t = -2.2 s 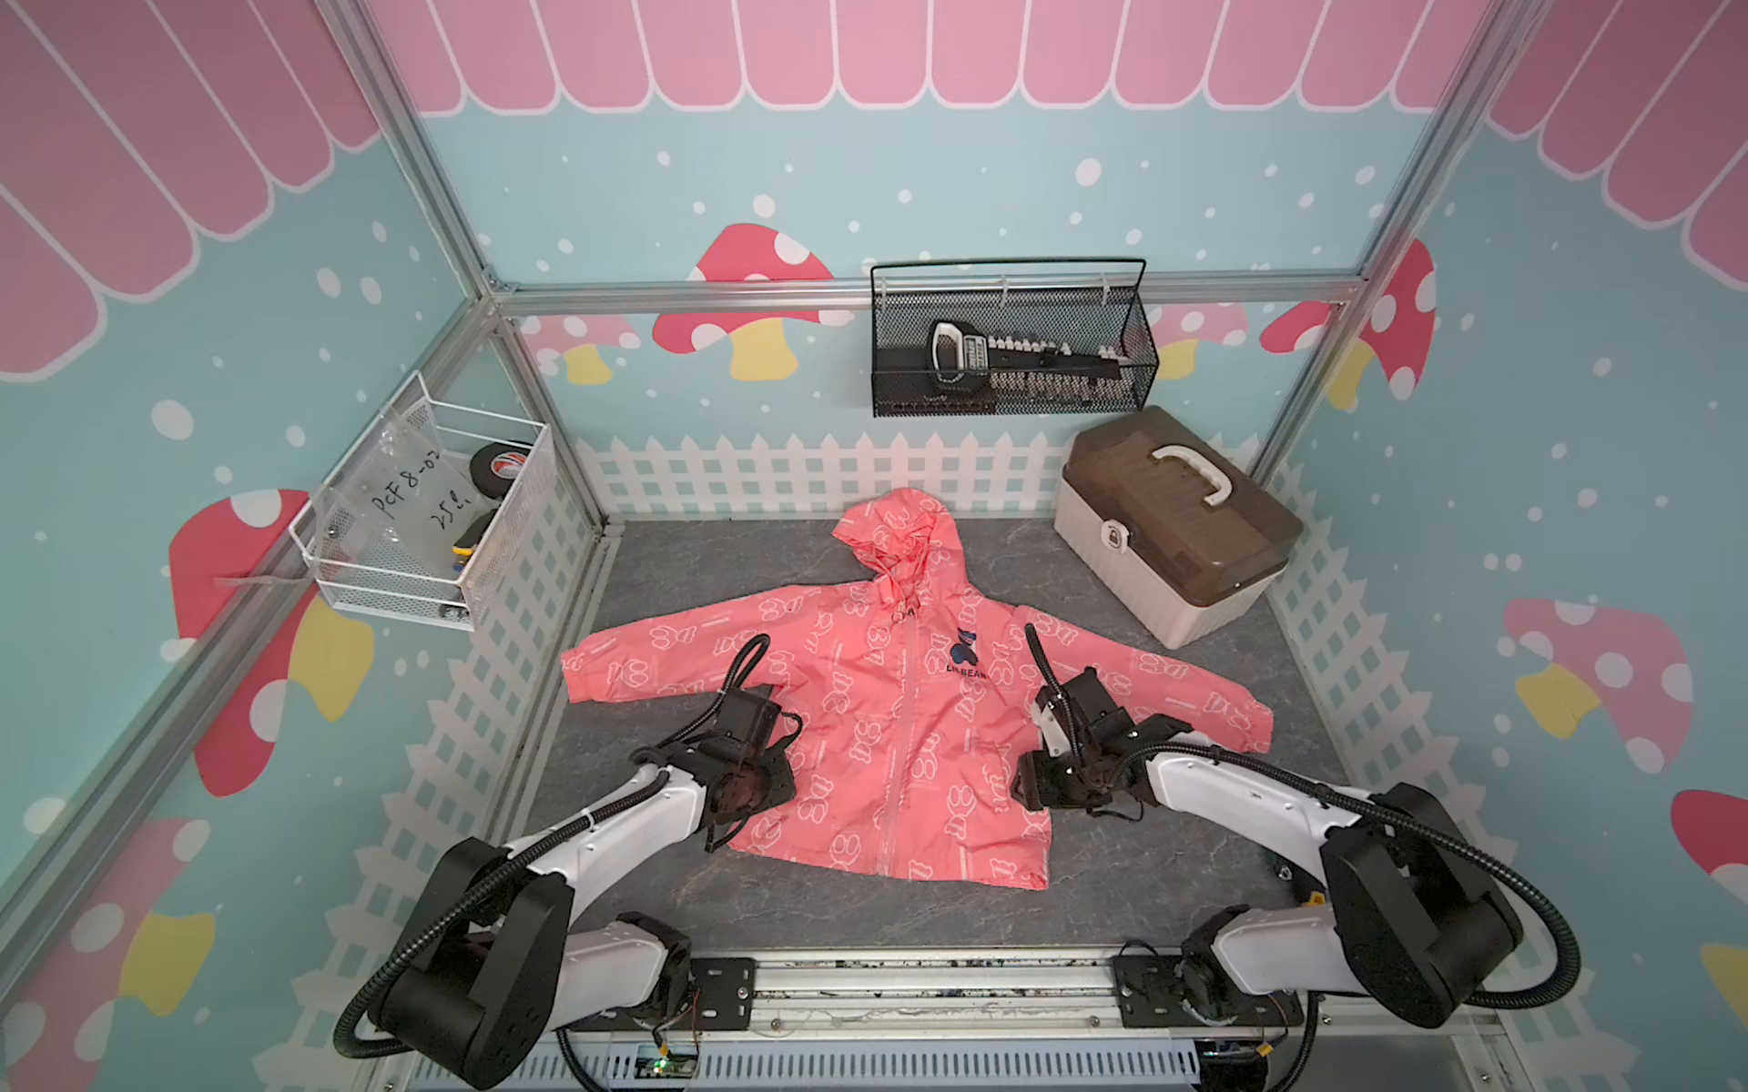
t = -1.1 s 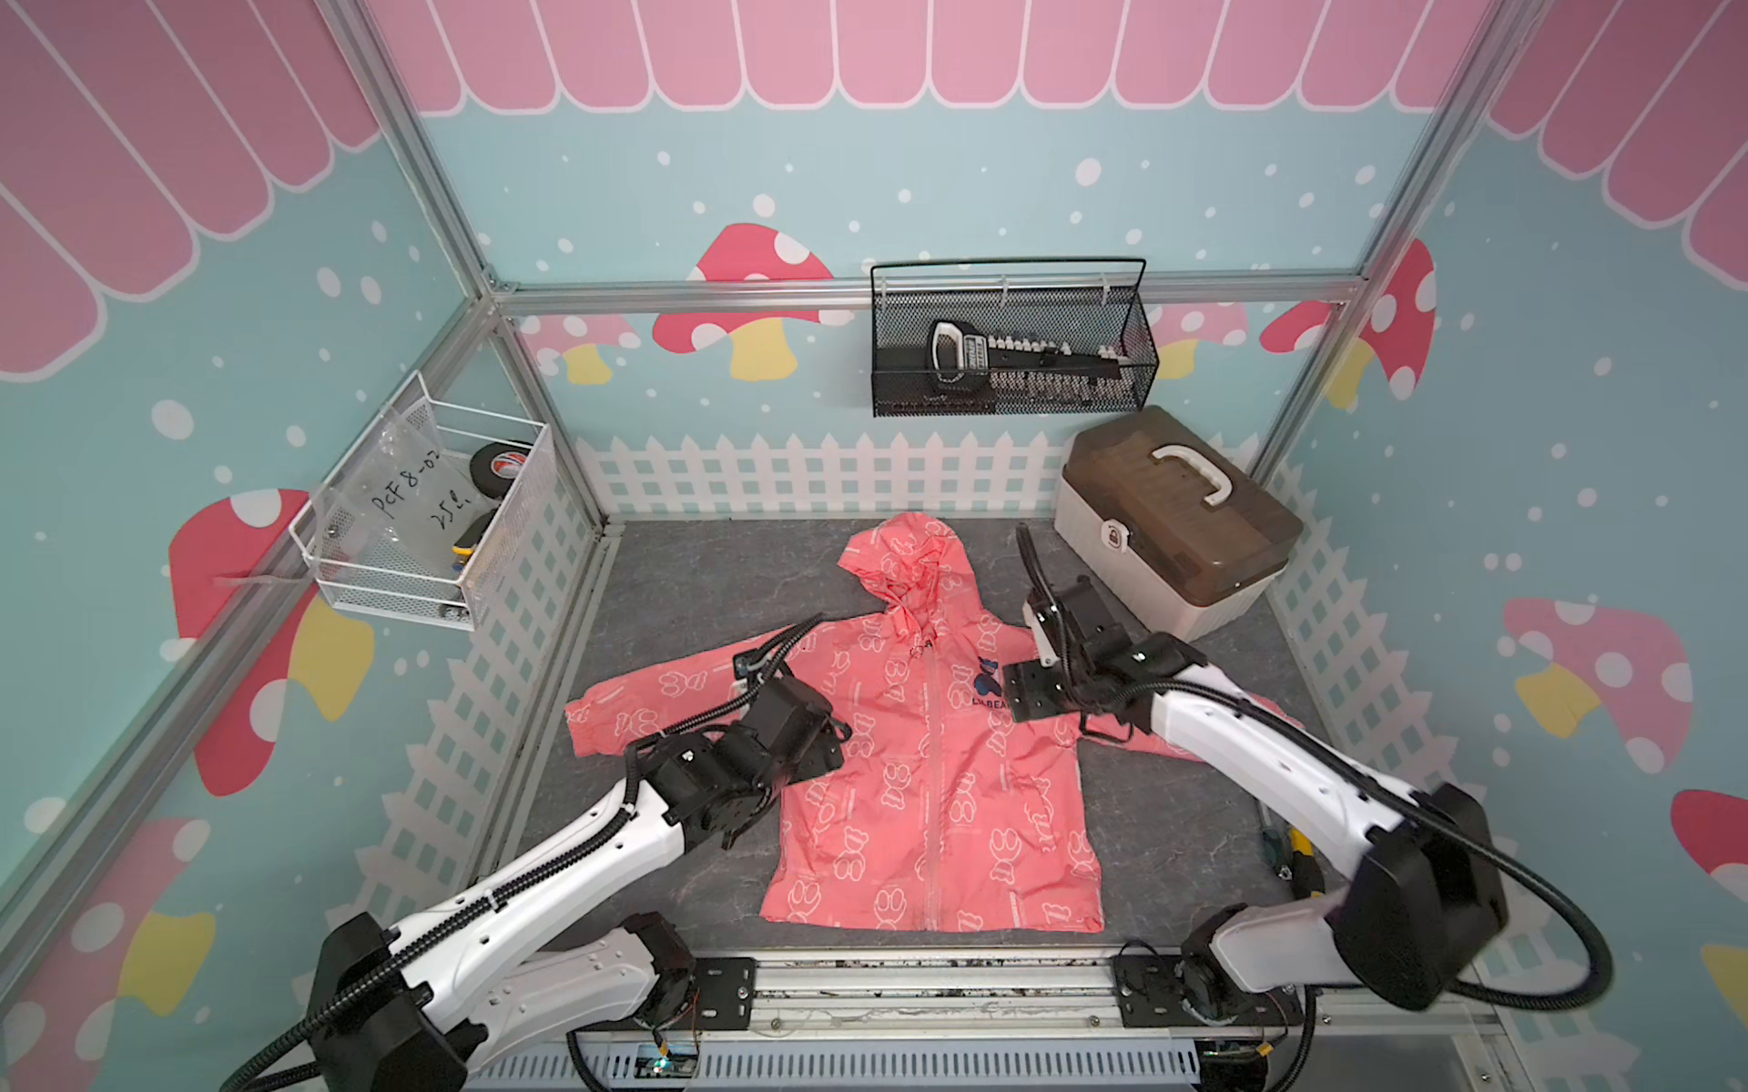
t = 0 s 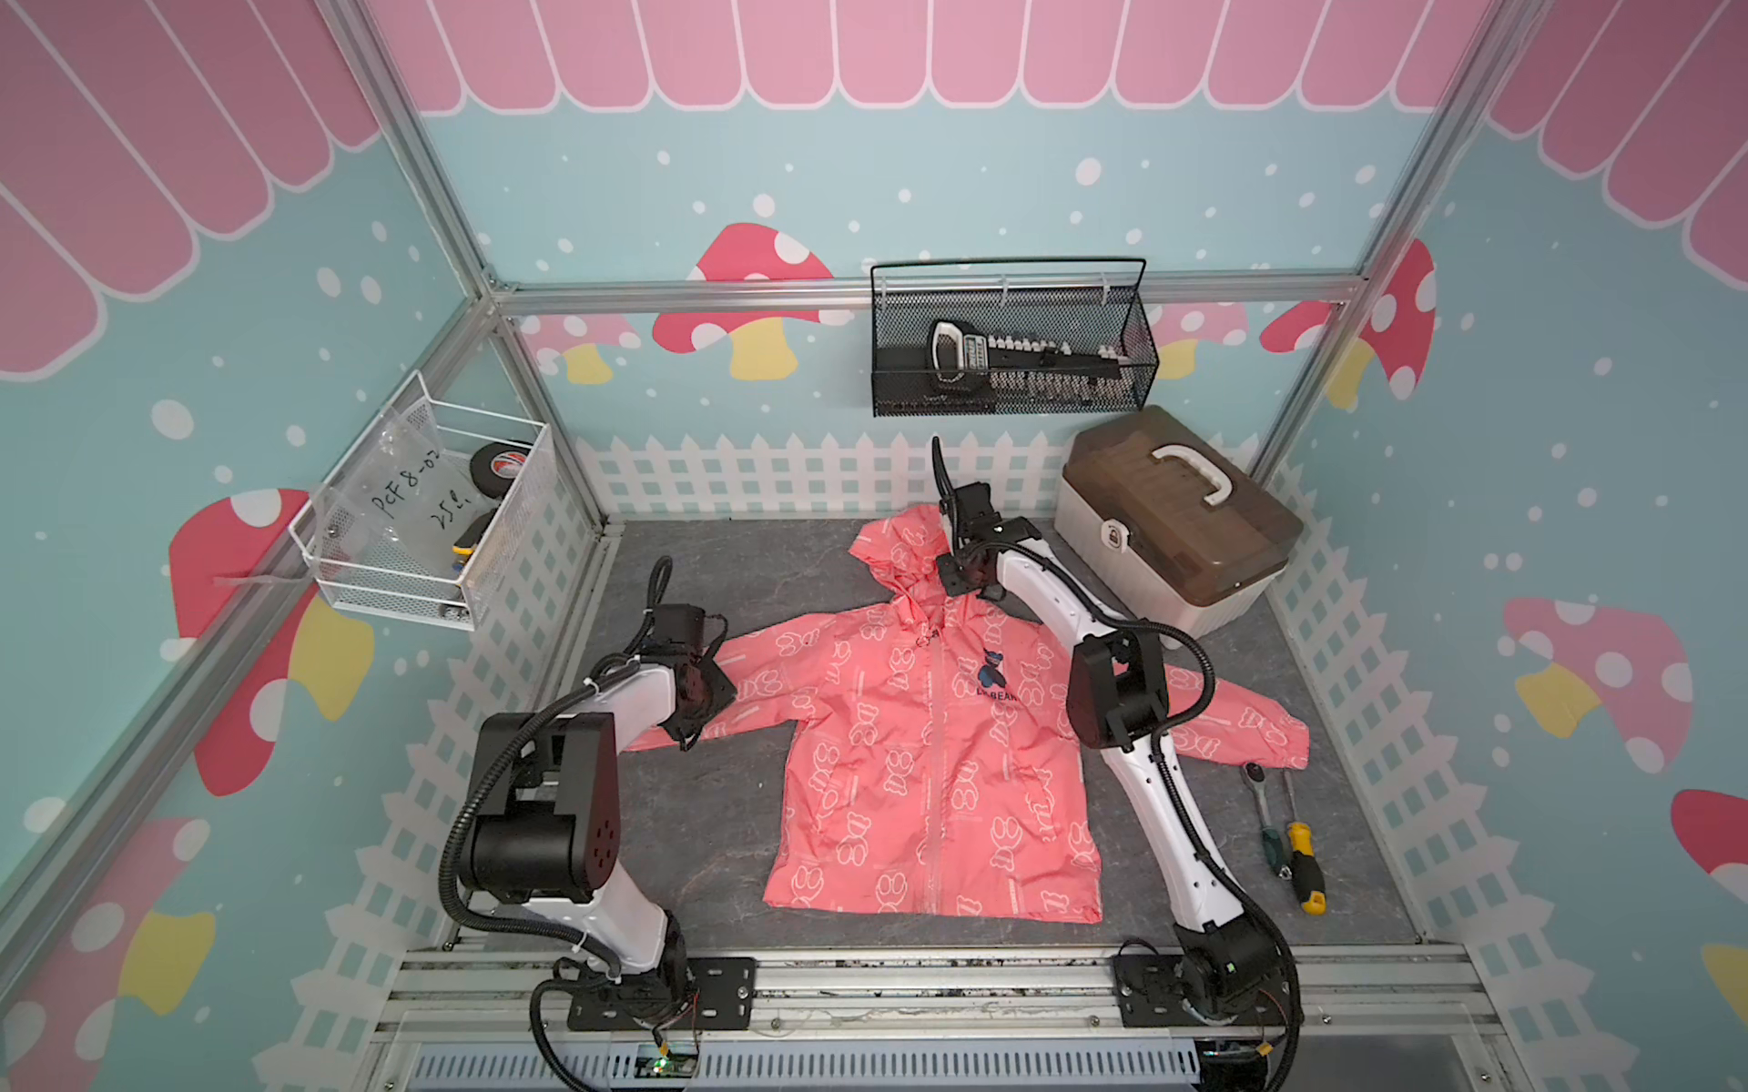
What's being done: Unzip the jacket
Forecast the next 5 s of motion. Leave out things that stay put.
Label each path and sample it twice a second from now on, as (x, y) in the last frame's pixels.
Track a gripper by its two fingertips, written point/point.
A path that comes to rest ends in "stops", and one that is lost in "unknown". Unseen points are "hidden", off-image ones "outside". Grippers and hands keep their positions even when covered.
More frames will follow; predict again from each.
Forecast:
robot's left gripper: (699, 713)/(719, 697) (666, 718)/(692, 689) (679, 711)/(703, 680) (688, 690)/(689, 689) (641, 695)/(642, 695) (653, 671)/(657, 667) (704, 631)/(732, 613) (863, 589)/(901, 608) (933, 579)/(939, 606) (954, 584)/(949, 619) (952, 620)/(945, 650)
robot's right gripper: (961, 575)/(966, 573) (978, 555)/(1013, 555) (928, 569)/(958, 550) (947, 567)/(967, 546) (966, 550)/(967, 548) (979, 511)/(981, 510) (1027, 554)/(1035, 548) (1028, 604)/(1066, 589) (1038, 611)/(1056, 606) (1023, 643)/(1043, 635) (1004, 654)/(1024, 644)

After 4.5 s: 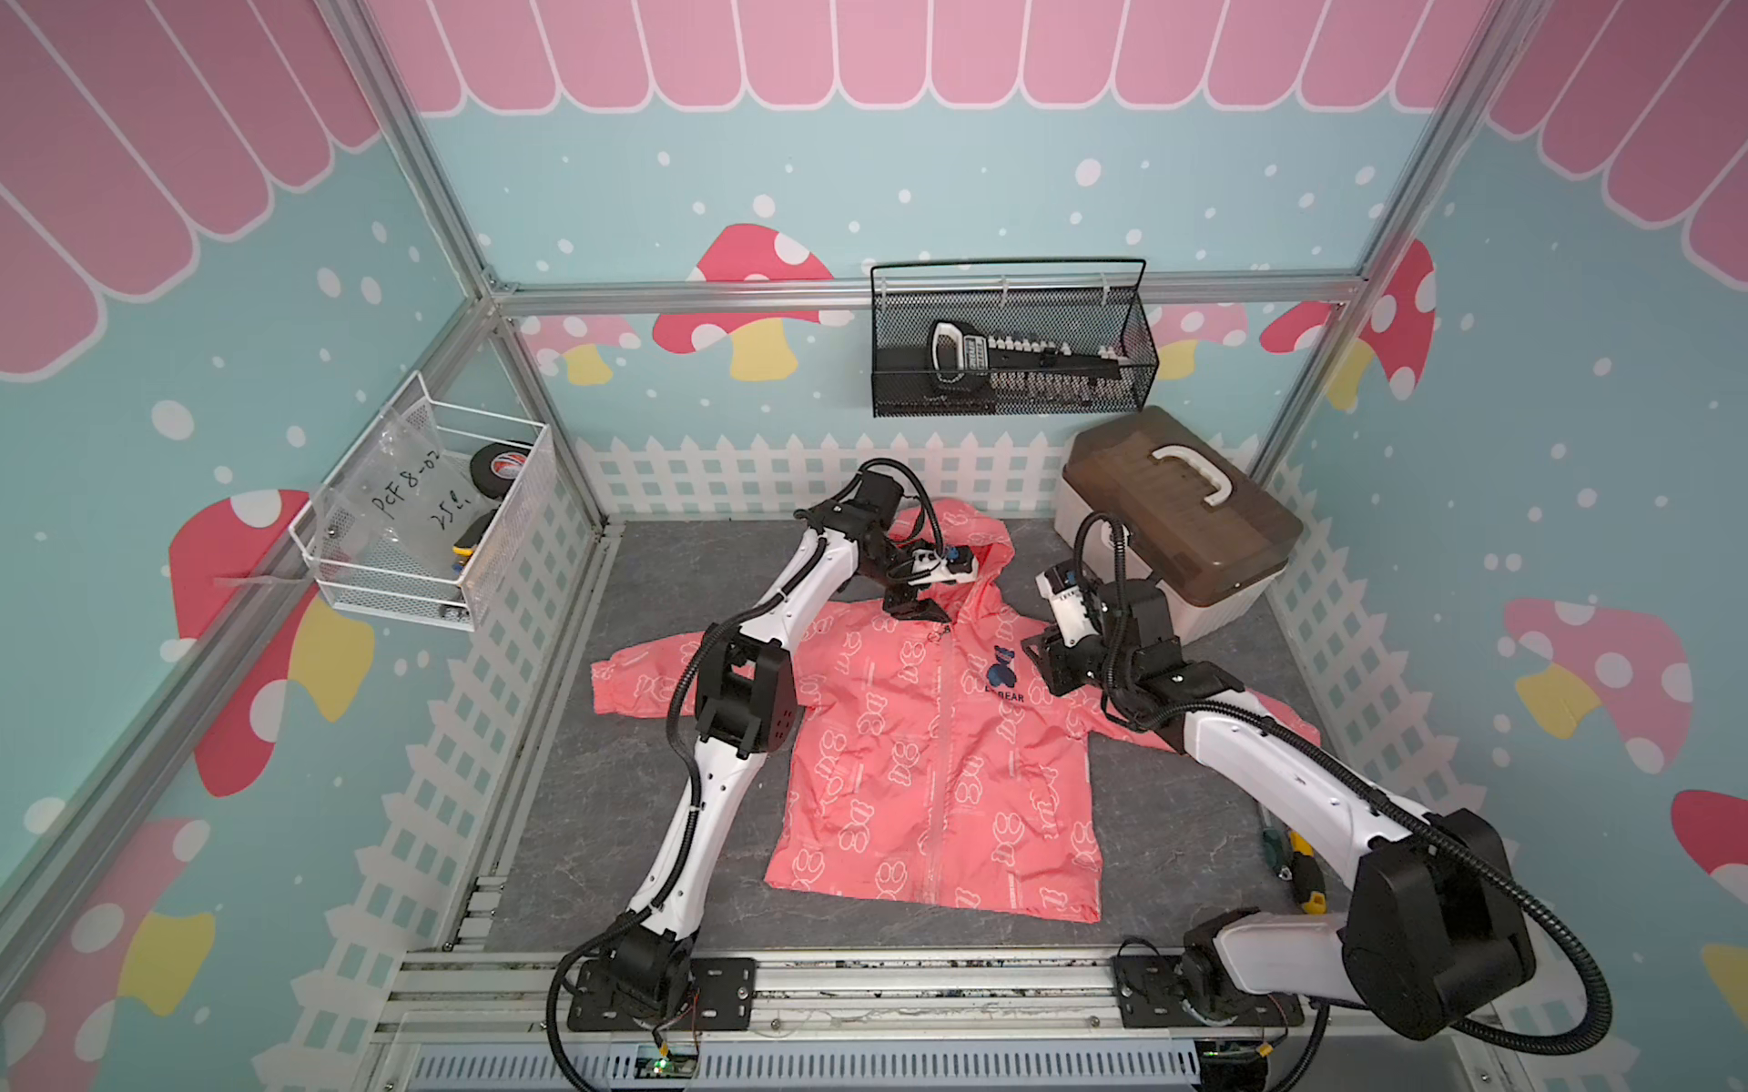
pink hooded jacket: (945, 718) (945, 726) (945, 738) stops
robot's left gripper: (954, 584)/(948, 618) (952, 621)/(945, 650) (936, 663)/(933, 678) (932, 688)/(929, 712) (940, 625)/(935, 654) (959, 613)/(946, 666) (934, 628)/(921, 671) (931, 636)/(925, 657) (930, 633)/(930, 634) (928, 612)/(928, 613) (923, 641)/(923, 641)
robot's right gripper: (1023, 643)/(1043, 635) (1004, 655)/(1024, 644) (1002, 656)/(1023, 645) (1011, 663)/(1032, 651) (1013, 672)/(1034, 660) (1013, 678)/(1034, 667) (1007, 685)/(1028, 674) (1003, 691)/(1024, 679) (1004, 692)/(1025, 680) (979, 704)/(1005, 689) (947, 683)/(976, 677)

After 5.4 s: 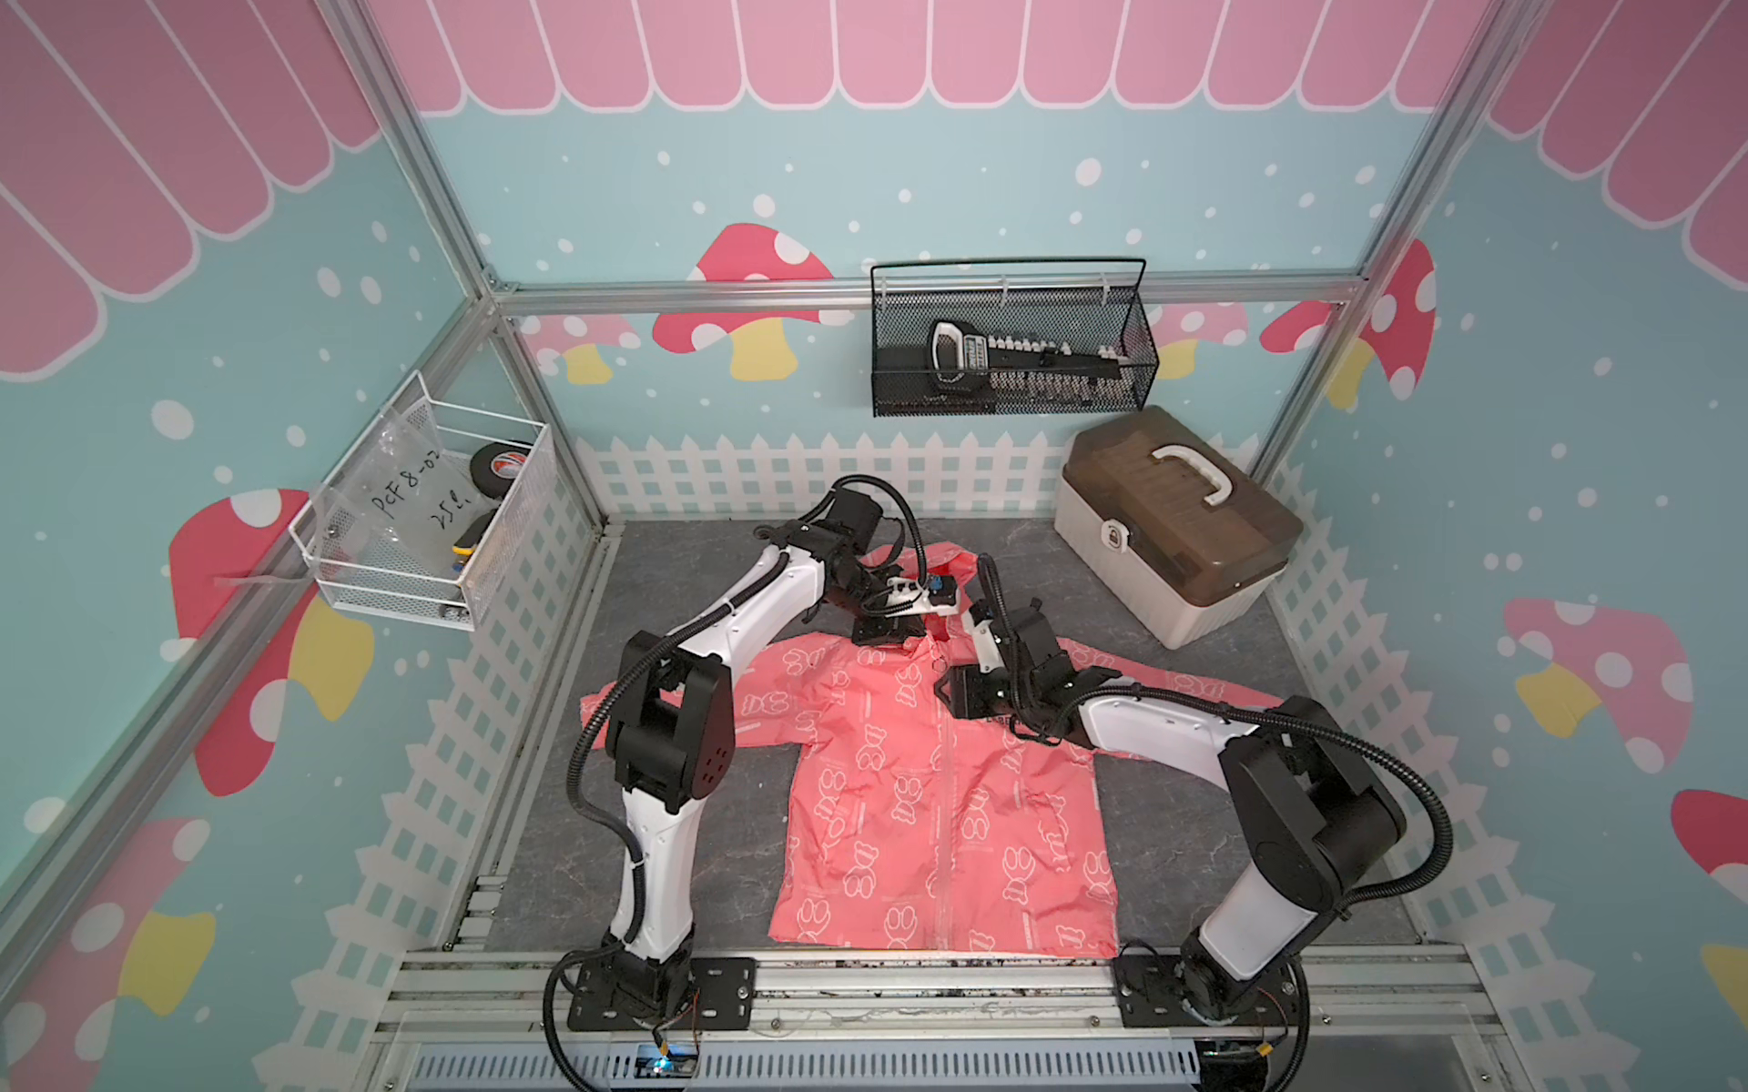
pink hooded jacket: (948, 756) (947, 756) (946, 756) (945, 756) (945, 756) (937, 759) (934, 734) (929, 713) (929, 704) (929, 707) (917, 718)
robot's left gripper: (923, 633)/(923, 634) (924, 635)/(924, 636) (924, 636)/(923, 636) (923, 635)/(923, 636) (917, 630)/(917, 631) (917, 619)/(917, 620) (908, 595)/(908, 595) (900, 572)/(900, 573) stops
robot's right gripper: (935, 687)/(965, 684) (925, 660)/(948, 659) (931, 663)/(941, 663) (935, 665)/(944, 664) (938, 677)/(947, 676) (930, 709)/(939, 708) (932, 776)/(941, 774) (936, 842)/(946, 838) (940, 870)/(950, 866) (942, 876)/(951, 872) (903, 886)/(913, 880)

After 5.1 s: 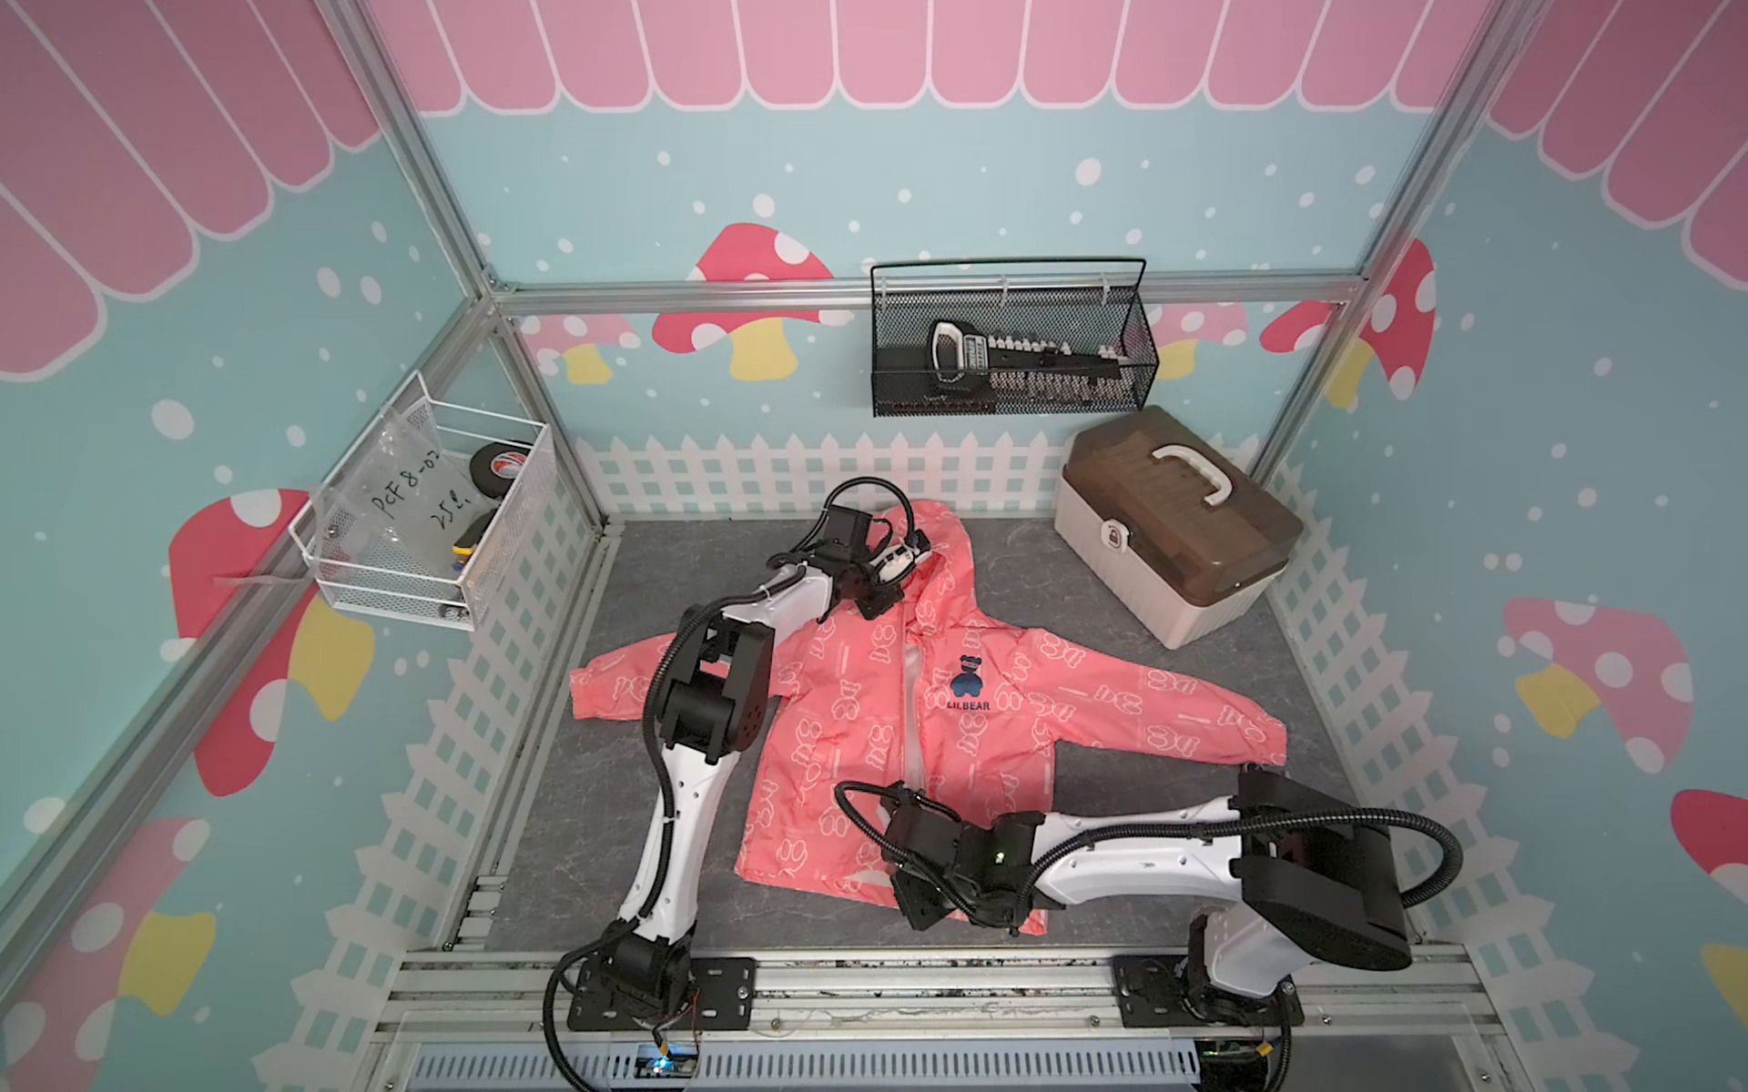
pink hooded jacket: (915, 721) (915, 721) (915, 721) (919, 719) (943, 710) stops
robot's left gripper: (896, 583)/(896, 583) (863, 548)/(882, 573) (805, 507)/(864, 547) (790, 683)/(858, 694) (779, 818)/(824, 801) (842, 873)/(888, 845) (863, 888)/(894, 849) (858, 867)/(877, 844) (844, 855)/(844, 854) (822, 860)/(837, 849) (803, 830)/(814, 815)
robot's right gripper: (898, 897)/(908, 891) (904, 940)/(931, 917) (946, 794)/(994, 779) (1008, 766)/(1016, 767) (1067, 742)/(1069, 743) (1067, 741)/(1072, 743) (1067, 742)/(1072, 744) (1066, 744)/(1071, 746) (1067, 746)/(1072, 748) (1066, 750)/(1075, 752) (1018, 748)/(1052, 747)

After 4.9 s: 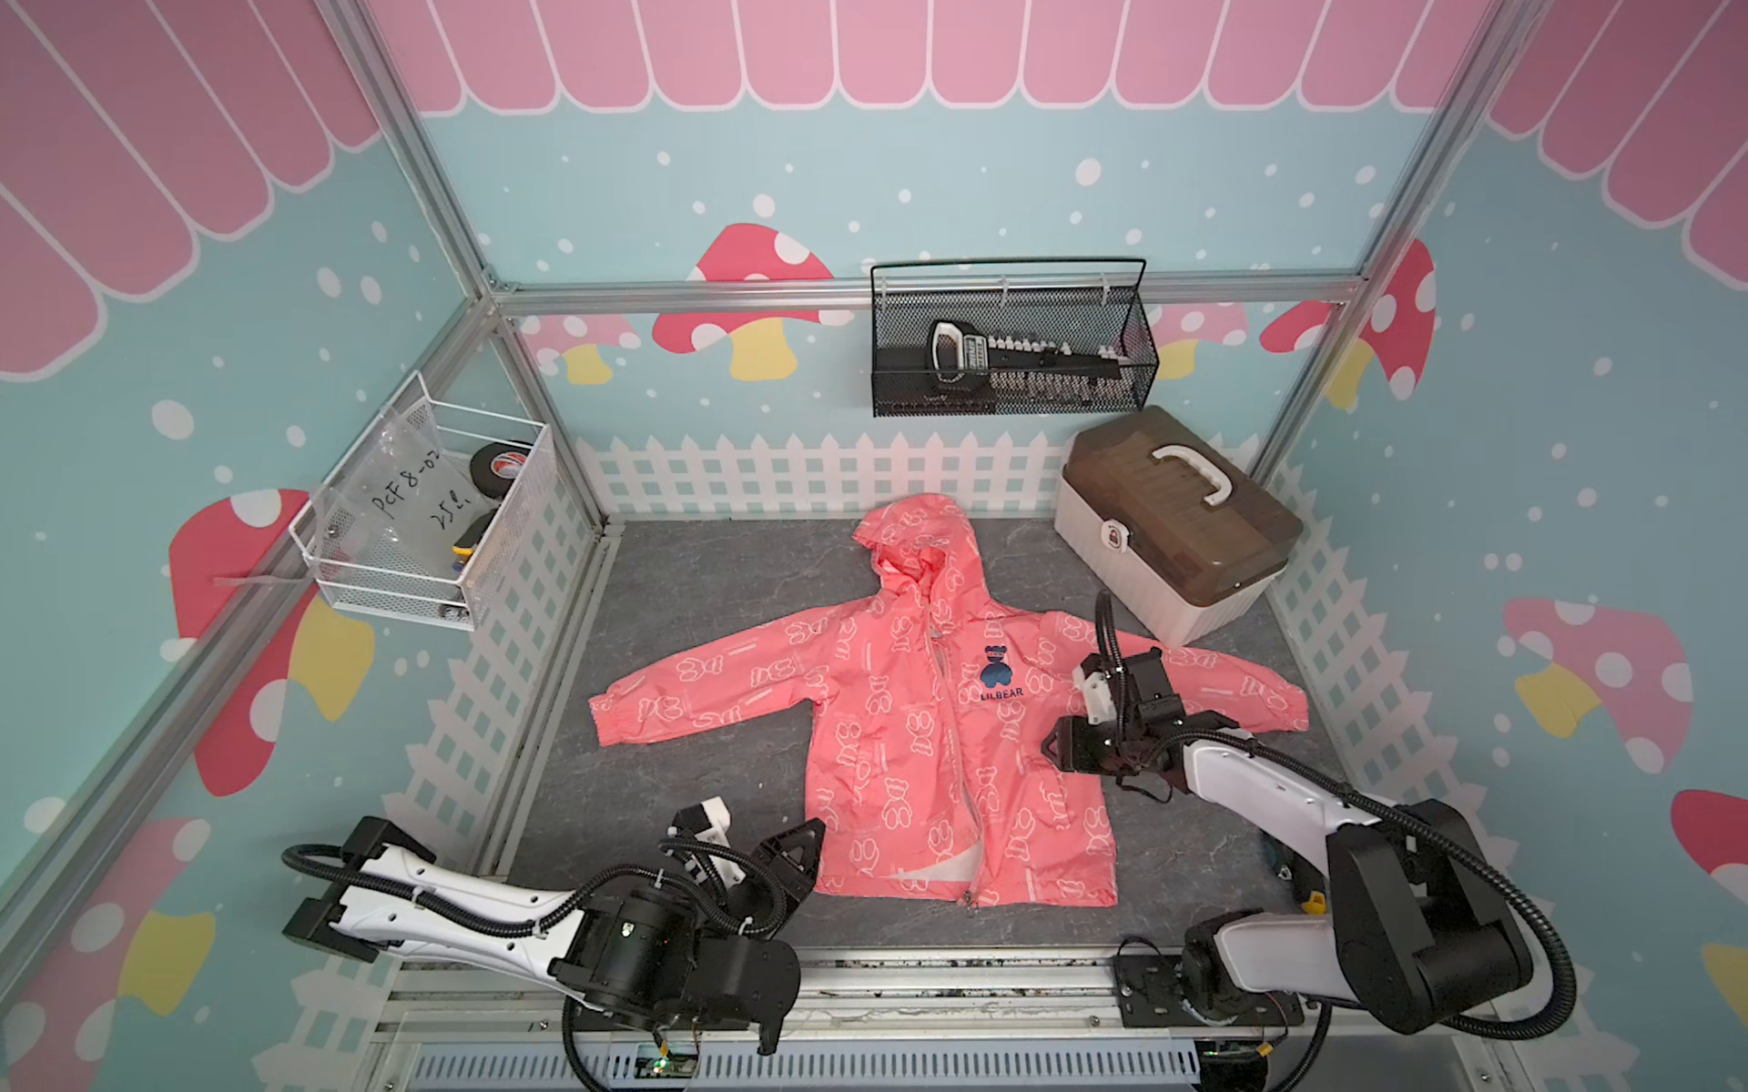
robot's left gripper: (811, 837)/(821, 824) (787, 798)/(819, 773) (771, 777)/(818, 757) (762, 778)/(810, 761) (754, 777)/(802, 761) (758, 761)/(810, 753) (790, 766)/(844, 767) (840, 779)/(872, 780) (839, 774)/(867, 773) stops
robot's right gripper: (1041, 747)/(1070, 751) (971, 796)/(1006, 783) (955, 831)/(983, 820) (927, 815)/(954, 802) (927, 822)/(935, 818) (941, 830)/(947, 830) (946, 841)/(978, 831) (1001, 866)/(1004, 865) (971, 873)/(974, 873) (963, 846)/(967, 845) (935, 846)/(938, 845)

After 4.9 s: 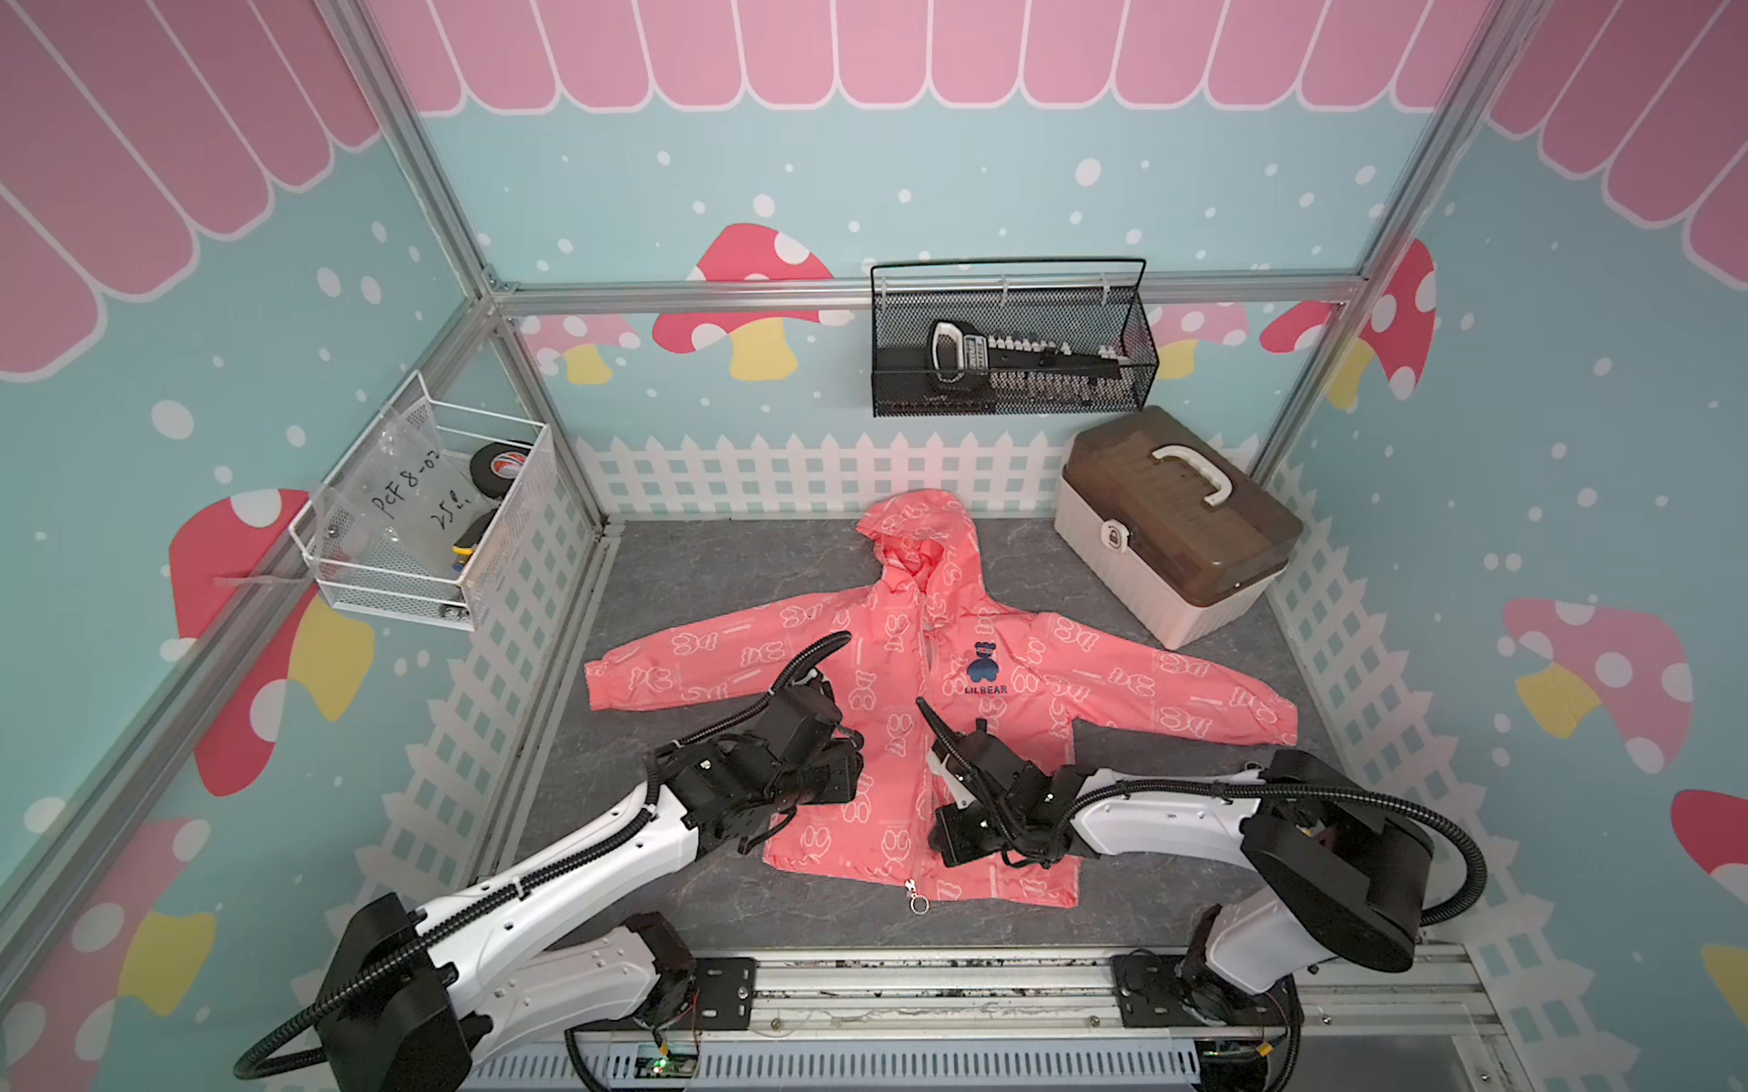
robot's left gripper: (833, 763)/(861, 762) (840, 756)/(867, 754) (868, 757)/(887, 755) (865, 757)/(886, 755) (862, 755)/(882, 752) (855, 746)/(874, 743) (852, 744)/(872, 741) (835, 657)/(848, 650) stops
robot's right gripper: (933, 844)/(936, 843) (965, 858)/(990, 850) (1099, 835)/(1101, 836) (1122, 832)/(1124, 832) (1104, 832)/(1106, 832) (1107, 891)/(1110, 891) (1100, 827)/(1103, 827) (1007, 666)/(1013, 666) (916, 552)/(918, 552) (931, 571)/(933, 571) (969, 584)/(970, 585)

